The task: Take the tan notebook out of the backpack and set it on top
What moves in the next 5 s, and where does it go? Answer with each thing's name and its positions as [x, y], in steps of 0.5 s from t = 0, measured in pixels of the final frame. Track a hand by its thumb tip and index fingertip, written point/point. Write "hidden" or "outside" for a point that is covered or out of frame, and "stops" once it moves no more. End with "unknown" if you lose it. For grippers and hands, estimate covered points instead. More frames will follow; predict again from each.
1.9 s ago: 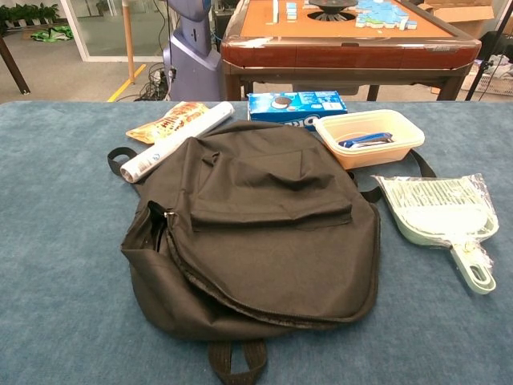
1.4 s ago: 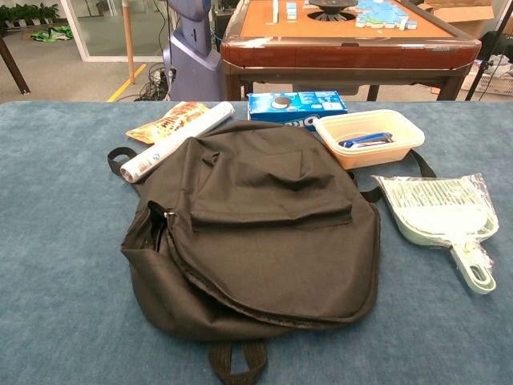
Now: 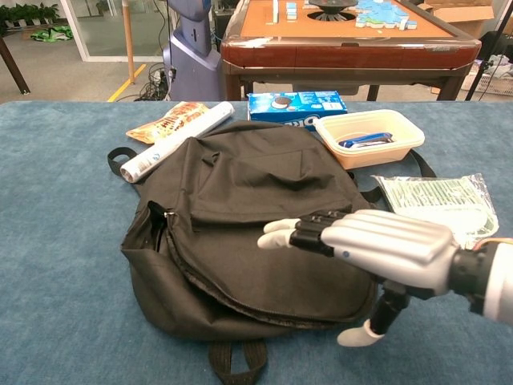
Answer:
tan spiral notebook: hidden hidden [287, 245] [283, 246] [277, 247] stops
black backpack: [253, 234] [253, 234] [252, 233] [248, 233] [244, 233] [243, 233] [242, 231] [243, 223] [243, 213] [243, 209] [243, 208]
left robot hand: outside outside outside outside outside outside outside [72, 189]/[109, 171] [178, 248]/[211, 230] [193, 256]/[252, 223] [200, 262]/[274, 217]
right robot hand: [339, 340]/[259, 243] [320, 334]/[249, 240] [321, 311]/[255, 221] [306, 303]/[243, 223] [286, 301]/[228, 236] [287, 253]/[248, 219] [286, 184]/[267, 177] [287, 119]/[275, 110] [275, 86]/[267, 79] [270, 72]/[263, 66] [276, 71]/[268, 65]

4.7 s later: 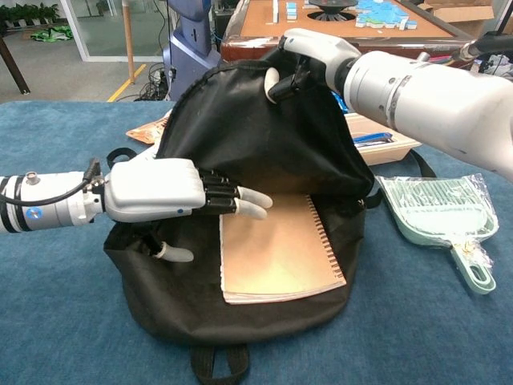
tan spiral notebook: [277, 247] [277, 247] [283, 246] [296, 243] [303, 226] [284, 230] [237, 177] [155, 95] [140, 72] [200, 109] [223, 182]
black backpack: [243, 208] [244, 209] [250, 209] [262, 213] [262, 213] [262, 215] [261, 220] [259, 233] [260, 237] stops
left robot hand: [192, 257]/[265, 215] [206, 266]/[281, 218] [227, 269]/[299, 217] [249, 263]/[311, 214] [260, 233]/[293, 226] [251, 209]/[273, 188] [200, 130]/[214, 104] [111, 34]/[123, 14] [100, 11]/[114, 4] [183, 59]/[200, 25] [193, 104]/[216, 29]
right robot hand: [272, 70]/[265, 64] [278, 72]/[270, 66] [288, 73]/[280, 67] [297, 74]/[289, 67] [298, 75]/[290, 68] [304, 81]/[296, 74] [305, 92]/[296, 84] [288, 151]/[261, 119] [321, 207]/[259, 104] [383, 141]/[330, 17] [415, 113]/[386, 0]

